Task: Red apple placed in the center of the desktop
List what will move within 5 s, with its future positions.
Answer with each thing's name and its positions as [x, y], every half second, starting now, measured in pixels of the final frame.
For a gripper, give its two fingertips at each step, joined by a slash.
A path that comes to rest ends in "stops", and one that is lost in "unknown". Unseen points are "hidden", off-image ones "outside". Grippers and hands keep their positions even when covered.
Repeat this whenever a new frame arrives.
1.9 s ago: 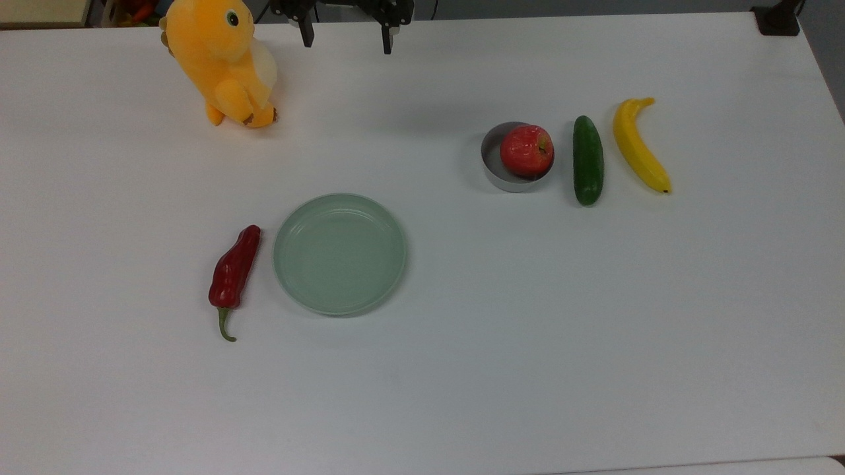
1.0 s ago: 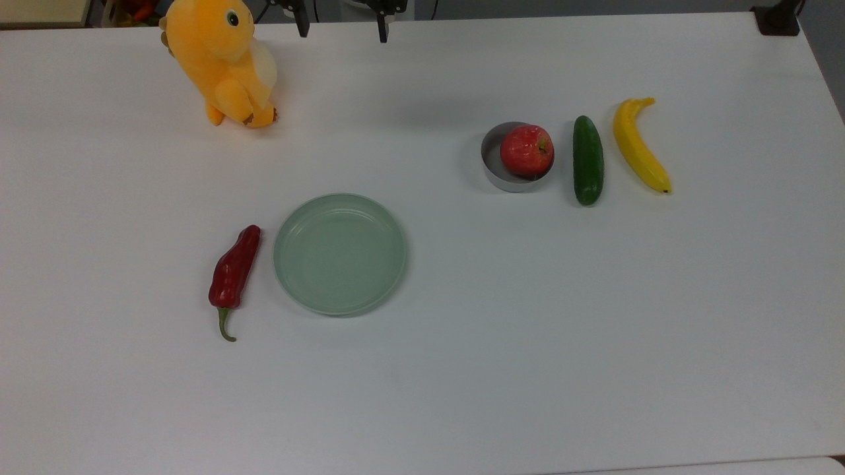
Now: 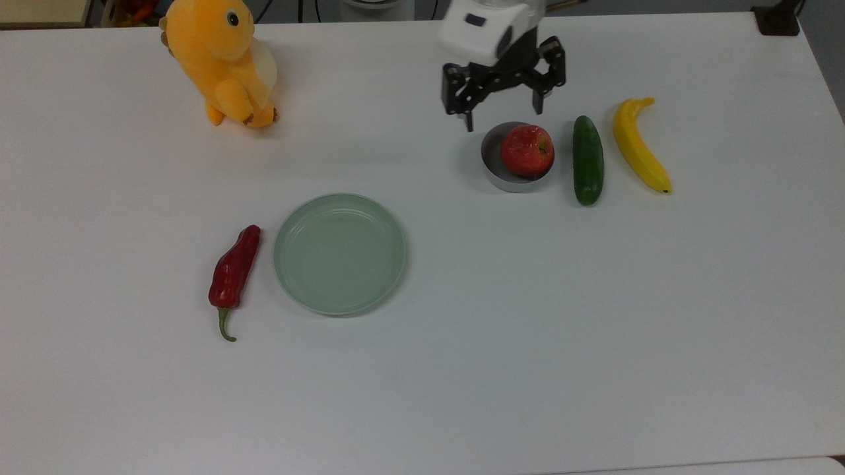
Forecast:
red apple: [527, 150] [527, 150] [527, 150] [527, 151] [528, 153] [526, 157] [526, 157] [526, 157] [527, 155] [521, 140] [492, 147]
gripper: [474, 125]/[536, 109] [494, 125]/[544, 104] [490, 142]/[535, 120] [503, 146]/[547, 123] [508, 156]/[550, 132] [509, 163]/[542, 143] [510, 163]/[542, 144] [510, 164]/[542, 145] [511, 161]/[544, 142] [509, 142]/[546, 125] [468, 149]/[512, 134]

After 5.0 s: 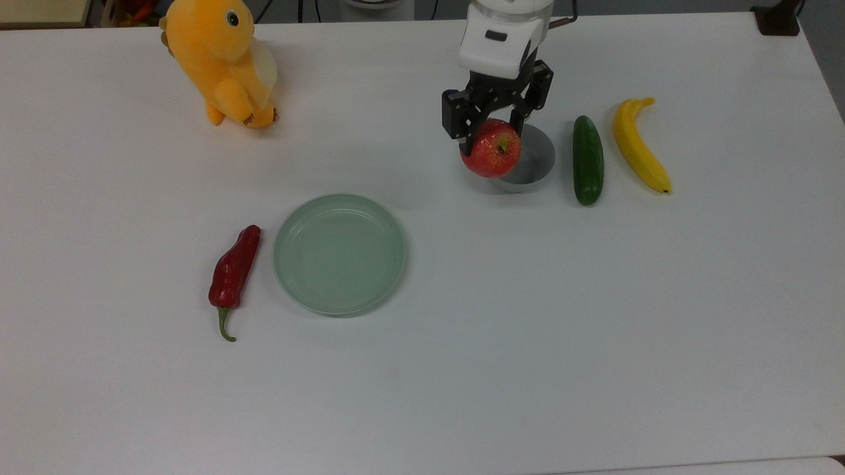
red apple: [490, 148] [443, 123] [420, 119] [406, 127] [397, 129] [398, 131] [410, 143] [399, 136] [401, 132] stops
gripper: [468, 150]/[512, 135] [426, 131]/[470, 119] [400, 119]/[441, 107] [384, 129]/[425, 118] [377, 130]/[417, 119] [376, 131]/[418, 119] [372, 131]/[422, 117] [371, 131]/[422, 117] [371, 126]/[425, 112] [362, 42]/[430, 36] [286, 17]/[356, 27]

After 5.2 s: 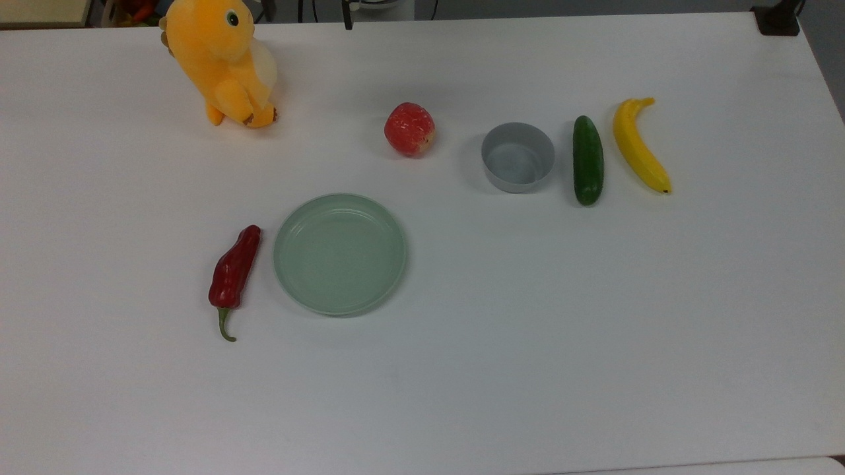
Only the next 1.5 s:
gripper: [275, 18]/[345, 24] [275, 27]/[345, 24] [296, 35]/[366, 31] unknown

